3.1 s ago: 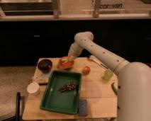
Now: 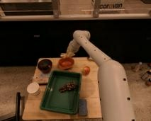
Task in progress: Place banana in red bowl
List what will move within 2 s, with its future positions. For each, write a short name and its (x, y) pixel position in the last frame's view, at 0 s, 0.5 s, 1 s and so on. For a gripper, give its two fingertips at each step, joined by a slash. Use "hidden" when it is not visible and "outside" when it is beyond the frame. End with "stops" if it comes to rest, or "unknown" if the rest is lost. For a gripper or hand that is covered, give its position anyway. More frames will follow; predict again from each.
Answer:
yellow banana: (67, 55) (67, 55) (67, 55) (68, 63) (67, 63)
robot's right gripper: (67, 55)/(67, 52) (68, 56)/(67, 51) (68, 57)/(66, 50) (68, 60)/(66, 48) (68, 60)/(66, 48)

